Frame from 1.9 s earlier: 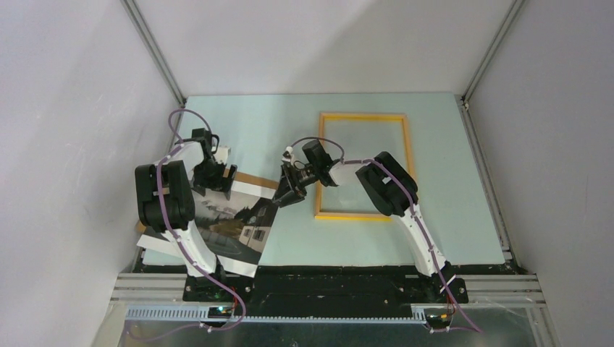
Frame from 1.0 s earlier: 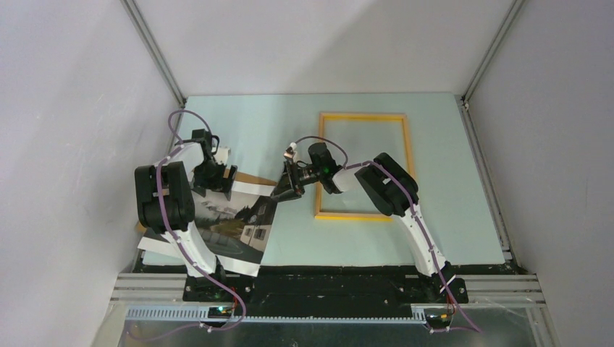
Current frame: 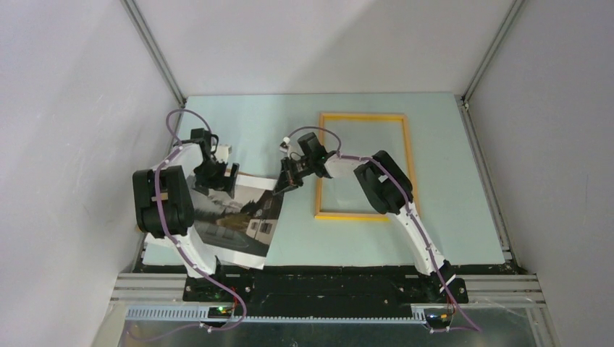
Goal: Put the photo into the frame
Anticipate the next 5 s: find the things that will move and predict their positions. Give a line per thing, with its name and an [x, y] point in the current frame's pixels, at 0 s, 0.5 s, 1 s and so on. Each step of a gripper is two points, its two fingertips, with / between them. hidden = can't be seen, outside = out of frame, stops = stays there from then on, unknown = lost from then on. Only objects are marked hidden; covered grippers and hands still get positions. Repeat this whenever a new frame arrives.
printed photo: [217, 212] [261, 160] [303, 138] [325, 127] [331, 123] [333, 121] [333, 122] [339, 120] [369, 102] [371, 70] [363, 151]
robot's left gripper: [209, 194]/[233, 197] [207, 161]/[232, 161] [233, 159]/[253, 152] [277, 159]/[292, 148] [306, 160]/[316, 143] [305, 168]/[314, 150] [312, 158]/[320, 141] [311, 165]/[319, 147] [295, 154]/[305, 139] [291, 150]/[304, 136] [290, 142]/[303, 128]
robot's right gripper: [274, 193]/[274, 193] [306, 150]/[306, 150] [339, 133]/[339, 133] [356, 120]/[356, 120] [361, 113]/[361, 113] [365, 111]/[365, 111] [365, 114]/[365, 114] [366, 114]/[366, 114] [389, 109]/[389, 109] [388, 118]/[388, 118] [358, 169]/[358, 169]

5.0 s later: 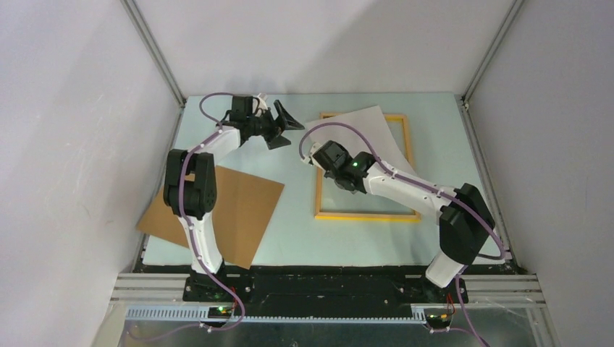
robot's left gripper: [290, 142]/[303, 127] [279, 144]/[291, 128] [316, 159]/[325, 140] [322, 161]/[330, 141] [332, 157]/[337, 146] [335, 152]/[335, 152] [334, 154]/[334, 154] [332, 162]/[332, 162] [335, 162]/[335, 162] [336, 165]/[336, 165] [339, 168]/[339, 168]
robot's right gripper: [358, 169]/[358, 169] [354, 187]/[354, 187] [350, 183]/[350, 183] [346, 175]/[346, 175] [343, 175]/[343, 175] [343, 175]/[343, 175] [336, 185]/[349, 168] [358, 165]/[376, 151] [365, 168]/[384, 156] [371, 169]/[391, 158] [374, 169]/[393, 159]

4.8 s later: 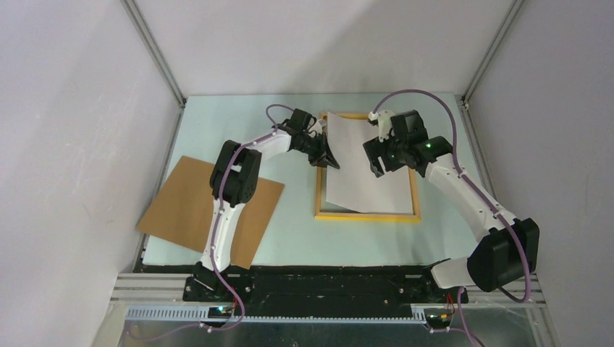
robot's left gripper: [339, 168]/[339, 168] [337, 169]/[337, 169] [335, 172]/[335, 172] [337, 172]/[337, 172] [337, 173]/[337, 173] [334, 173]/[338, 170] [330, 173]/[337, 170] [322, 171]/[332, 166] [287, 147]/[306, 143] [241, 146]/[264, 147] [233, 149]/[256, 149]
robot's right gripper: [373, 169]/[392, 158] [374, 169]/[393, 159] [373, 170]/[393, 159] [373, 170]/[393, 159] [375, 170]/[395, 160] [375, 170]/[395, 160] [375, 170]/[395, 160] [376, 170]/[396, 160] [368, 175]/[385, 164] [356, 186]/[369, 173] [353, 188]/[366, 175]

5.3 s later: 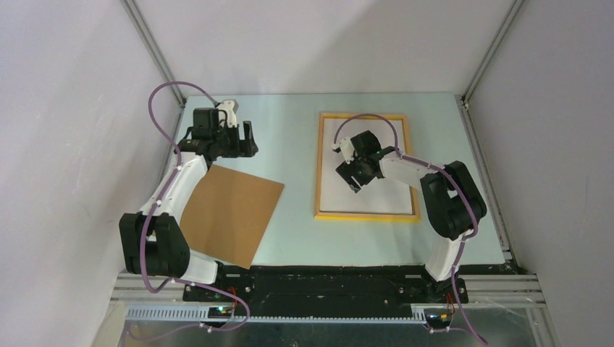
robot's left gripper: [234, 149]/[256, 149] [227, 149]/[249, 148] [223, 150]/[246, 148] [220, 150]/[243, 147] [220, 154]/[243, 151] [202, 162]/[228, 157] [169, 209]/[197, 203] [166, 242]/[195, 246] [171, 250]/[197, 258] [173, 250]/[199, 257] [177, 245]/[203, 247]
robot's right gripper: [352, 187]/[365, 175] [358, 184]/[372, 172] [356, 183]/[370, 171] [354, 187]/[367, 175] [353, 186]/[367, 174] [345, 173]/[360, 160] [283, 169]/[297, 149] [263, 202]/[273, 183] [264, 201]/[274, 182] [266, 198]/[277, 180] [269, 196]/[280, 178]

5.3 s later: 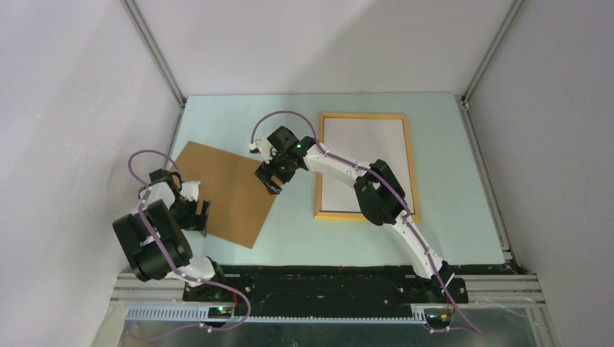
brown backing board: [219, 192] [223, 183] [224, 182] [224, 181] [223, 188] [222, 193] [222, 194] [222, 194] [223, 192] [233, 186] [252, 178]
robot's left gripper: [180, 234]/[205, 235] [183, 221]/[207, 222] [183, 220]/[207, 222] [182, 218]/[207, 221] [192, 201]/[216, 207] [197, 190]/[221, 196] [174, 214]/[202, 215] [186, 226]/[212, 224] [187, 225]/[211, 221] [194, 209]/[218, 208] [213, 185]/[236, 188]
robot's right gripper: [271, 193]/[283, 176] [276, 168]/[291, 154] [274, 166]/[290, 154] [271, 164]/[286, 160] [278, 184]/[293, 179] [285, 207]/[299, 196] [274, 178]/[290, 164] [270, 182]/[287, 170] [267, 186]/[283, 175] [271, 196]/[286, 188] [286, 209]/[301, 201]

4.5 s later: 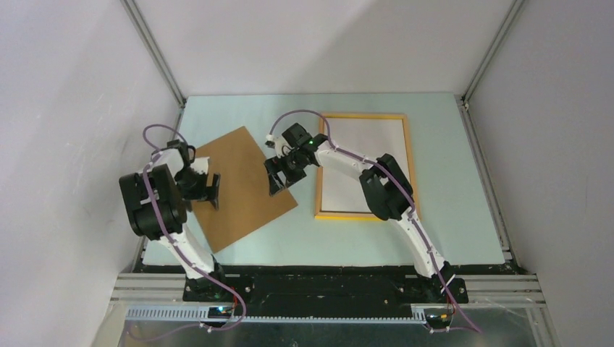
brown backing board: [232, 186] [251, 179] [259, 175] [260, 174] [262, 172] [265, 169] [267, 162] [271, 158] [276, 155] [285, 149] [292, 148]
robot's left gripper: [194, 210]/[218, 209] [212, 186]/[235, 189] [217, 177]/[240, 178] [215, 174]/[239, 174] [219, 178]/[241, 174] [225, 175]/[245, 170] [225, 153]/[244, 150] [233, 144]/[250, 143] [242, 136]/[257, 135] [272, 145]/[284, 144] [281, 141]/[296, 141]
robot's right gripper: [271, 196]/[286, 188] [285, 209]/[300, 201] [293, 186]/[310, 177] [292, 174]/[309, 166] [287, 175]/[303, 169] [291, 172]/[308, 169] [293, 169]/[309, 168] [287, 169]/[296, 171] [292, 169]/[297, 174] [301, 167]/[305, 172] [317, 140]/[325, 144]

